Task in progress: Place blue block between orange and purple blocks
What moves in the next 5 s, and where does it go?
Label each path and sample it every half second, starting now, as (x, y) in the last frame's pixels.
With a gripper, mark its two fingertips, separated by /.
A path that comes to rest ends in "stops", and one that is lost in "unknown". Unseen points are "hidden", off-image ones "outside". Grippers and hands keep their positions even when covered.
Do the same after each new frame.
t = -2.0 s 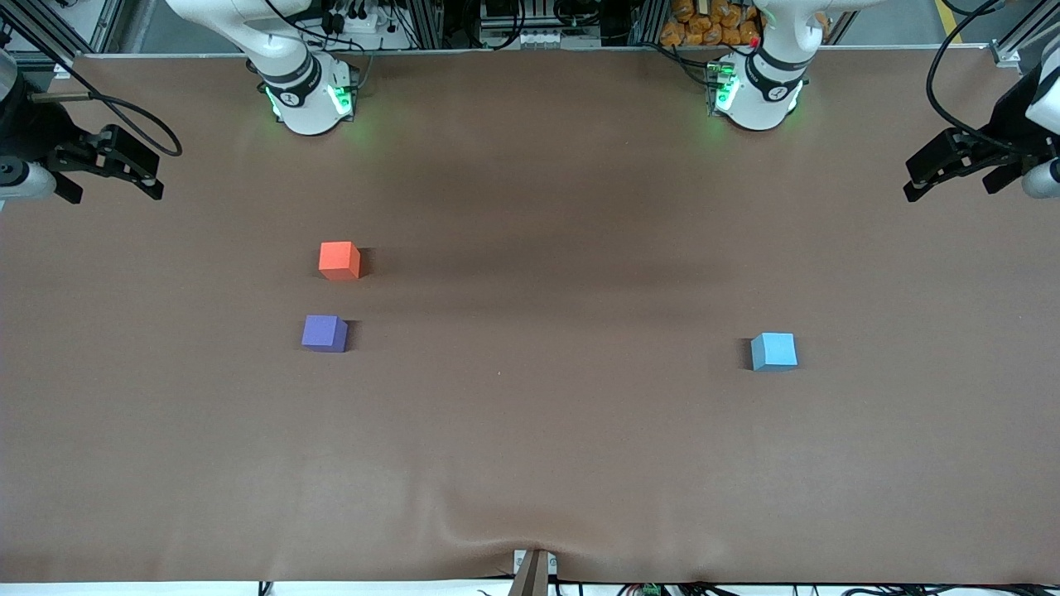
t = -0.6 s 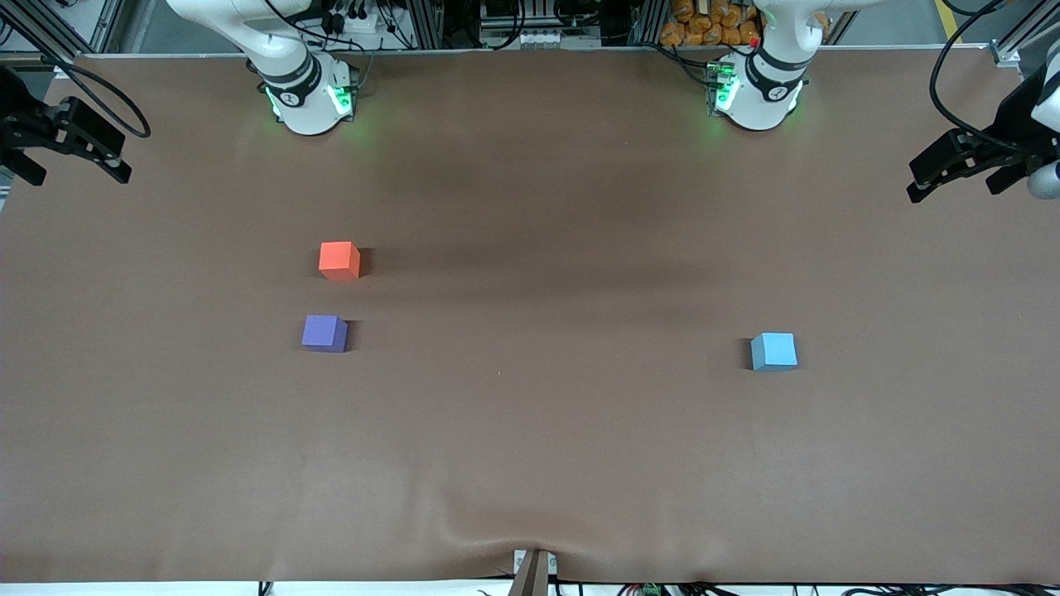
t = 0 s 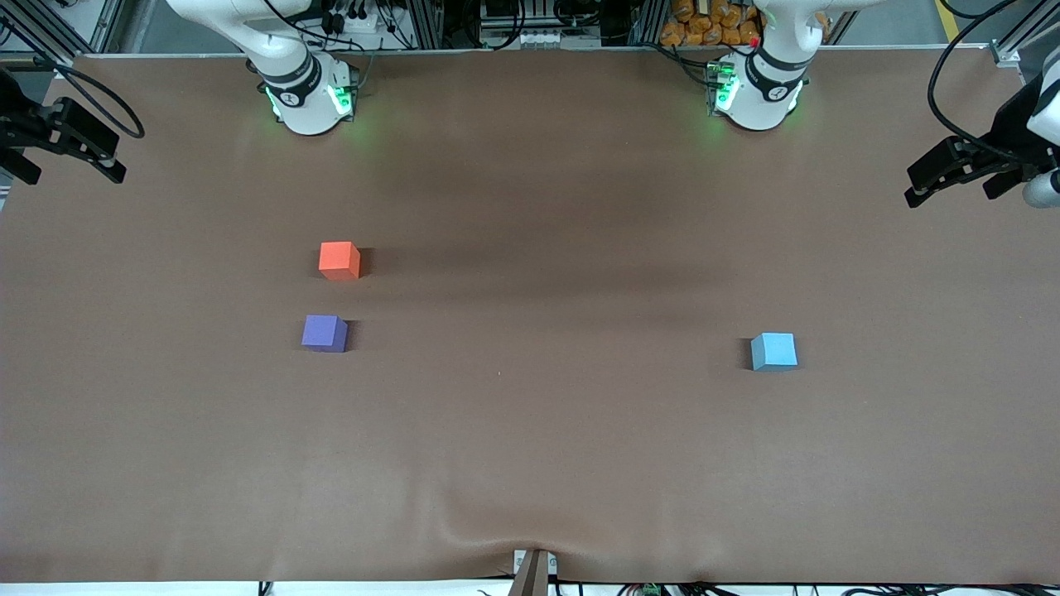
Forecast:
light blue block: (773, 351) (773, 351) (773, 351) (773, 351) (773, 351) (773, 351) (773, 351) (773, 351) (765, 356) (654, 353) (540, 329)
robot's left gripper: (912, 202)/(983, 193) (915, 202)/(987, 193) (920, 203)/(993, 194) (923, 211)/(996, 202) (854, 277)/(915, 271) (773, 343)/(826, 345) (767, 350)/(814, 353) (758, 349)/(803, 352) (753, 357)/(780, 360) (646, 355)/(674, 362) (519, 316)/(545, 328)

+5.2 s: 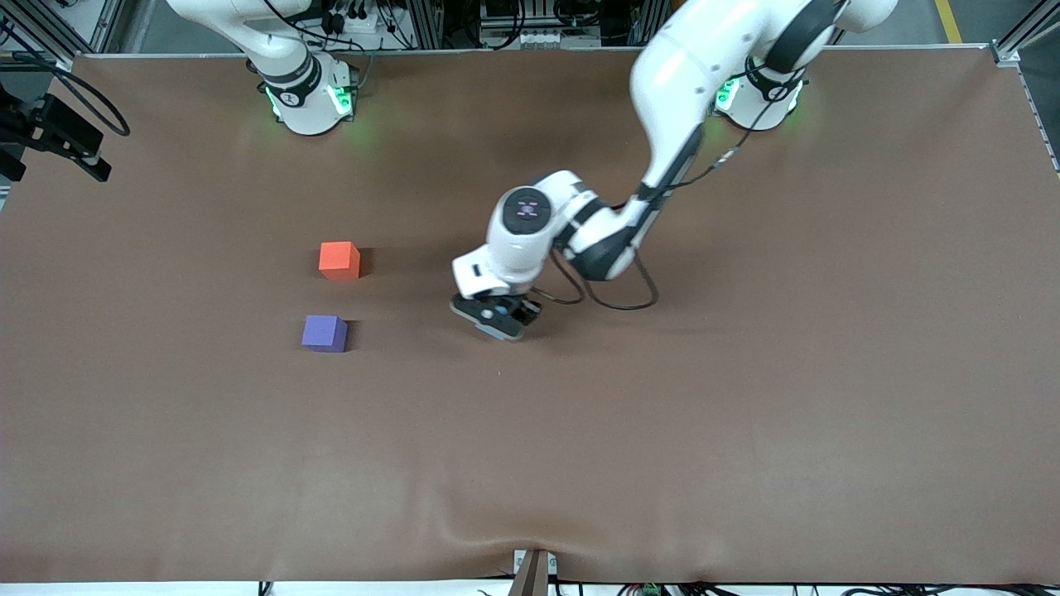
light blue block: (495, 320) (475, 316) stops
robot's left gripper: (484, 308)/(508, 320) (459, 301)/(485, 315) (475, 291)/(526, 309) (692, 301)/(759, 300) (873, 273)/(943, 257) (966, 253)/(1037, 235) (943, 262)/(1010, 246) (941, 254)/(1008, 238) (933, 253)/(1001, 238) (924, 252)/(992, 238) (922, 252)/(990, 238)
robot's right gripper: (22, 173)/(103, 174) (20, 177)/(101, 178) (28, 185)/(108, 185) (115, 237)/(185, 234) (278, 276)/(338, 272) (381, 302)/(434, 297) (425, 314)/(472, 312) (441, 314)/(486, 317) (447, 314)/(491, 317) (449, 314)/(492, 317) (459, 314)/(489, 317)

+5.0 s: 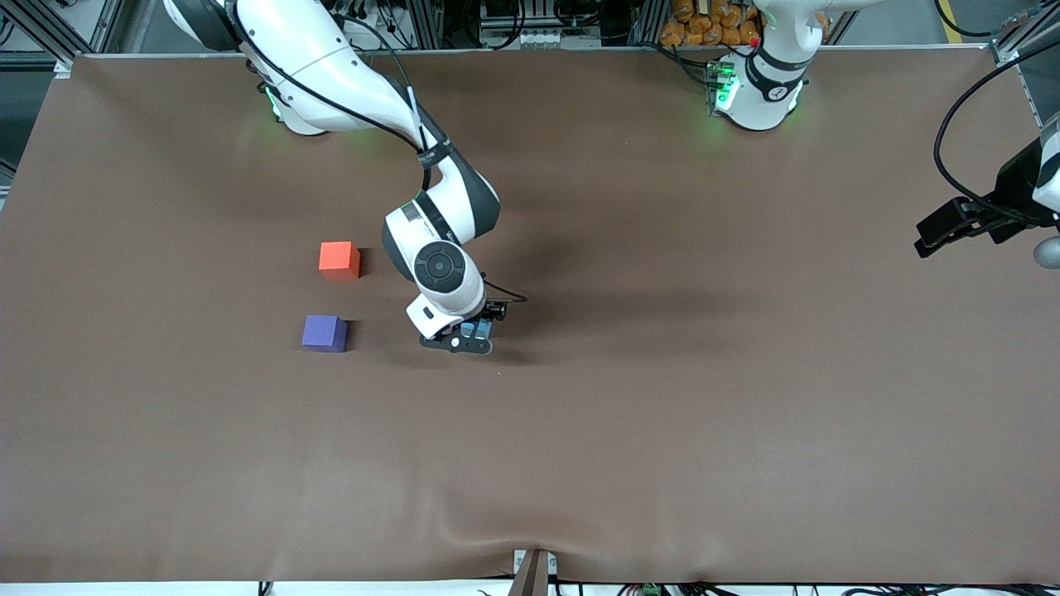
light blue block: (474, 316) (420, 314) (366, 312) (327, 308) (319, 300) (321, 297) stops
robot's left gripper: (922, 252)/(990, 238) (905, 264)/(972, 252) (894, 269)/(961, 258) (890, 269)/(956, 258) stops
robot's right gripper: (458, 314)/(490, 317) (443, 313)/(470, 317) (349, 306)/(379, 308) (302, 302)/(327, 301) (299, 294)/(324, 292) (303, 293)/(327, 290) (309, 294)/(333, 291) (313, 296)/(336, 293) (309, 297)/(344, 294) (297, 293)/(341, 289) (248, 285)/(302, 280)

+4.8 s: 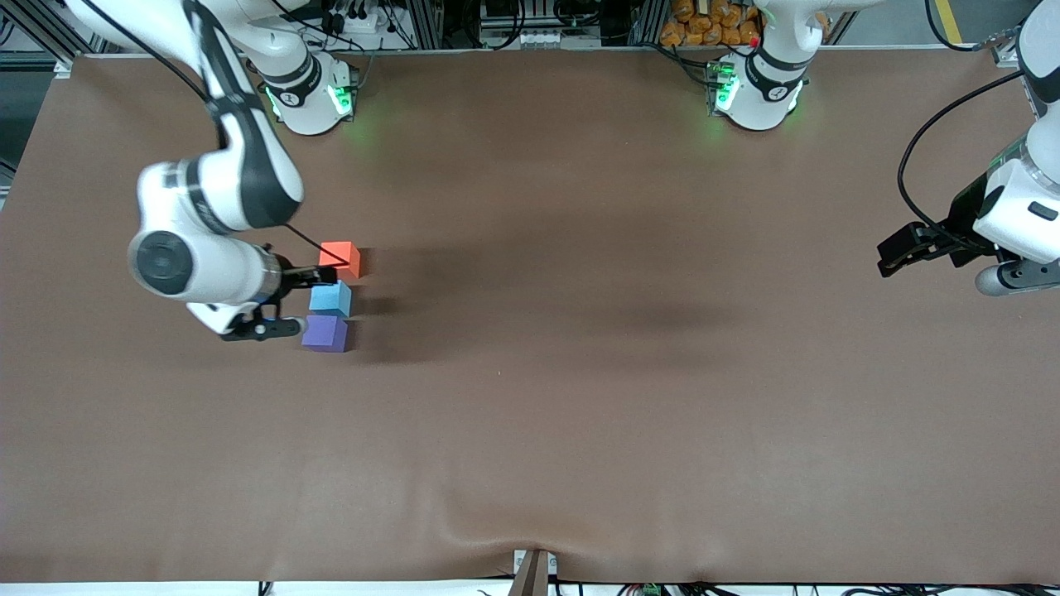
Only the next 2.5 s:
robot's left gripper: (885, 272)/(951, 262) (885, 272)/(951, 262) (886, 272)/(952, 262) (889, 272)/(955, 262) (894, 250)/(962, 241) (880, 226)/(952, 223)
robot's right gripper: (278, 284)/(327, 279) (213, 299)/(272, 294) (126, 301)/(196, 299) (42, 203)/(119, 202) (22, 153)/(99, 151) (37, 172)/(116, 168)

